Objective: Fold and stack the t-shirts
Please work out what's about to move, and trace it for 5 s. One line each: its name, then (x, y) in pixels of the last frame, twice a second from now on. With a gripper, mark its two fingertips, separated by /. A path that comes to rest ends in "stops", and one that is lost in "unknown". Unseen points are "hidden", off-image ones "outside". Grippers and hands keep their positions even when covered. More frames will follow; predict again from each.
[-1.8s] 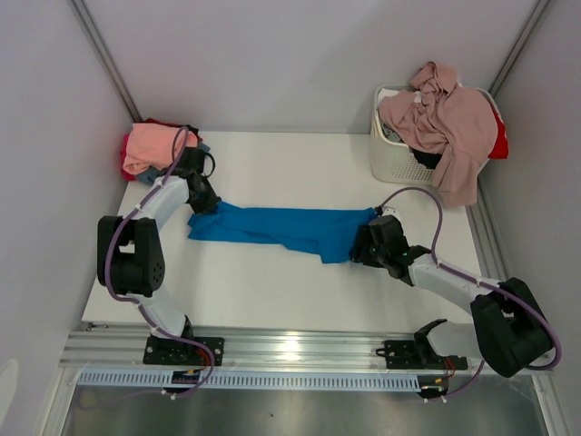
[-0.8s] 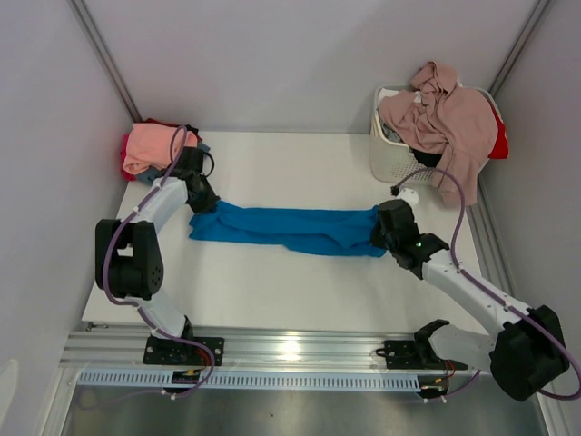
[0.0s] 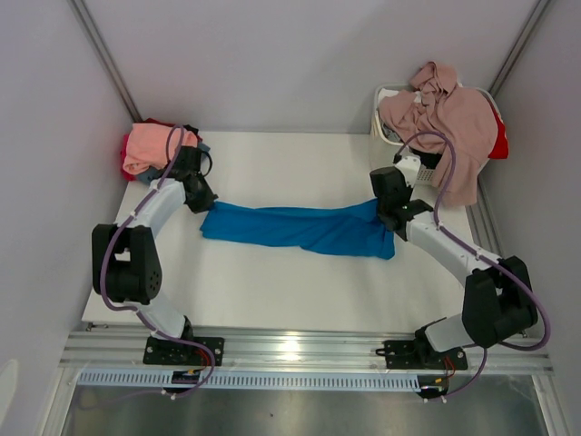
robot's left gripper: (211, 208)/(211, 208) (213, 209)/(214, 208) (222, 215)/(234, 208) (240, 224)/(248, 220) (245, 237)/(245, 237) (246, 242)/(246, 242) (247, 242)/(247, 242) (219, 220)/(222, 219) (215, 234)/(218, 234) (202, 237)/(224, 242) (203, 238)/(221, 239)
robot's right gripper: (395, 200)/(395, 200) (373, 200)/(398, 206) (358, 216)/(387, 221) (350, 234)/(374, 238) (360, 243)/(360, 243) (361, 244)/(361, 244) (369, 241)/(369, 241) (367, 241)/(368, 242) (364, 241)/(367, 242) (361, 241)/(368, 243) (359, 238)/(368, 240)

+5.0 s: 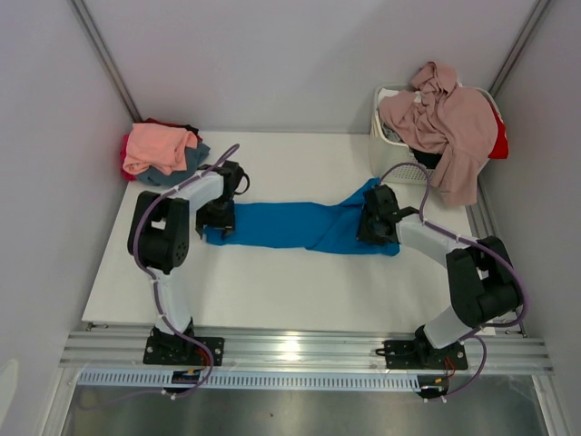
blue t-shirt: (308, 224) (308, 224) (310, 226) (305, 234) (291, 233) (285, 231) stops
robot's left gripper: (202, 238)/(222, 239) (213, 242)/(213, 242) (215, 240)/(215, 240) (240, 290)/(240, 290) (245, 322)/(245, 322) (234, 337)/(234, 337) (242, 272)/(242, 272) (264, 193)/(264, 193) (292, 190)/(300, 189) (294, 193)/(304, 192) (282, 202)/(282, 202)
robot's right gripper: (359, 238)/(368, 240) (359, 238)/(368, 241) (368, 242)/(377, 244) (366, 241)/(372, 243) (334, 197)/(337, 197) (310, 174)/(321, 176) (298, 177)/(318, 175) (300, 237)/(314, 232) (294, 273)/(306, 265) (266, 307)/(275, 294) (274, 291)/(275, 289)

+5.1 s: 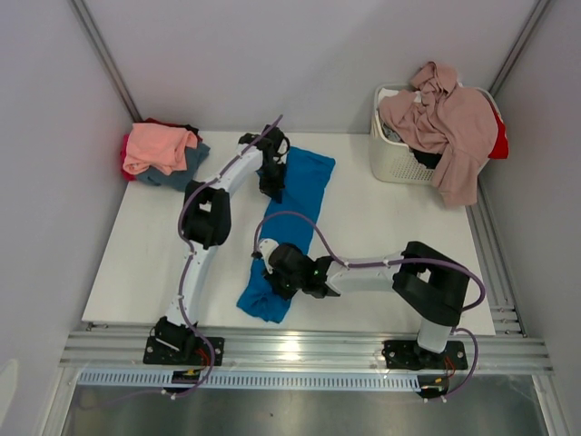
blue t-shirt: (286, 230) (292, 227) (297, 231) (297, 231) (297, 231) (297, 231) (295, 234) (293, 229) (292, 217) (291, 207) (291, 205)
robot's left gripper: (280, 203)/(280, 203) (274, 212)/(274, 212) (272, 213)/(272, 213) (268, 217)/(268, 217) (282, 286)/(283, 286) (288, 303)/(288, 303) (292, 310)/(292, 311) (295, 290)/(295, 290) (271, 253)/(272, 253) (265, 254)/(266, 254) (265, 259)/(265, 259)
robot's right gripper: (276, 290)/(276, 289) (308, 285)/(308, 285) (315, 308)/(322, 302) (313, 297)/(332, 284) (323, 296)/(344, 287) (325, 299)/(345, 295) (313, 313)/(317, 313) (304, 294)/(304, 294) (309, 267)/(309, 267) (301, 218)/(301, 218) (300, 209)/(308, 217)

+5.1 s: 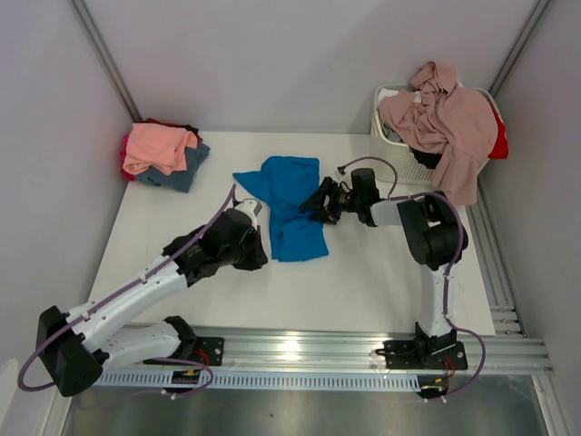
blue t-shirt: (291, 205) (291, 205) (291, 205) (289, 205) (288, 206) (293, 220) (303, 241) (309, 234) (314, 219) (312, 213) (310, 211)
robot's left gripper: (265, 259)/(266, 259) (269, 261)/(269, 261) (250, 242)/(272, 243) (240, 249)/(269, 247) (240, 247)/(266, 247) (239, 243)/(265, 243) (235, 233)/(262, 233) (236, 234)/(264, 234) (238, 234)/(266, 234) (241, 236)/(268, 236) (246, 235)/(273, 234)
robot's right gripper: (299, 208)/(309, 217) (294, 223)/(313, 221) (317, 252)/(339, 251) (311, 245)/(327, 249) (304, 259)/(304, 259) (309, 268)/(309, 268) (326, 283)/(326, 283) (327, 228)/(327, 228) (324, 176)/(325, 176) (297, 166)/(306, 173) (292, 184)/(312, 181)

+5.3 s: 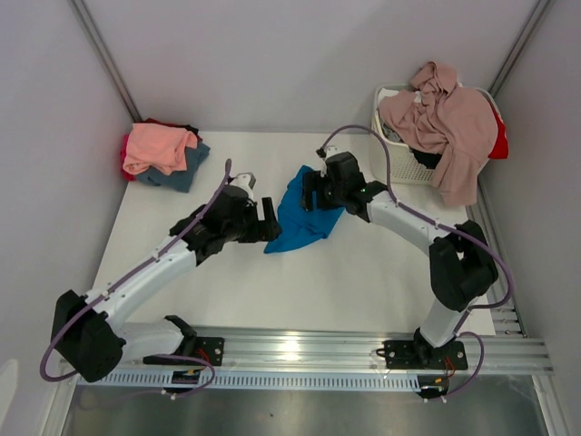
blue t-shirt: (309, 210) (309, 210) (309, 210) (308, 208) (308, 207) (308, 206) (307, 205) (306, 204) (306, 203) (310, 199) (318, 197)
robot's left gripper: (253, 231)/(280, 230) (254, 230)/(280, 228) (251, 232)/(277, 230) (246, 232)/(273, 230) (238, 229)/(265, 228) (232, 230)/(262, 228) (225, 232)/(255, 228) (223, 233)/(253, 229) (223, 233)/(253, 229) (224, 234)/(254, 230) (227, 235)/(256, 232)
robot's right gripper: (302, 204)/(323, 201) (304, 244)/(325, 242) (280, 256)/(298, 253) (262, 252)/(276, 249) (269, 248)/(269, 248) (278, 244)/(278, 244) (270, 249)/(282, 242) (269, 240)/(269, 240) (281, 234)/(281, 234) (303, 207)/(303, 207) (329, 189)/(329, 189)

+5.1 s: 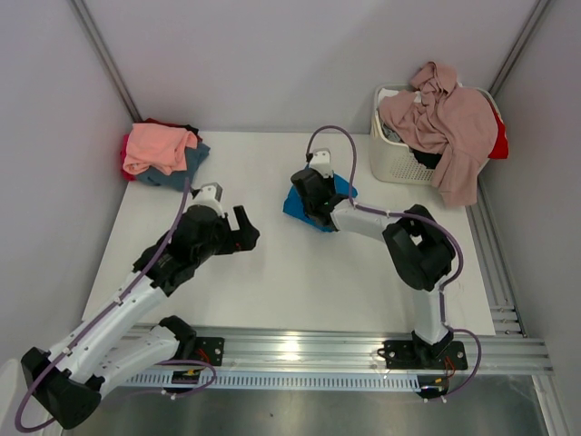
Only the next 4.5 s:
blue t-shirt: (319, 197) (319, 197) (319, 197) (319, 197) (320, 198) (328, 205) (332, 217) (332, 232) (331, 241) (331, 241)
robot's left gripper: (227, 236)/(257, 232) (242, 236)/(270, 232) (290, 203)/(314, 196) (286, 193)/(308, 185) (284, 194)/(308, 190) (301, 209)/(324, 205) (310, 242)/(331, 236) (308, 265)/(330, 259) (285, 258)/(311, 253) (300, 254)/(326, 251)
robot's right gripper: (330, 188)/(330, 188) (330, 194)/(338, 193) (330, 193)/(359, 193) (336, 207)/(368, 208) (337, 213)/(369, 215) (340, 216)/(372, 218) (339, 221)/(371, 222) (336, 225)/(368, 225) (335, 227)/(366, 226) (333, 231)/(363, 230)

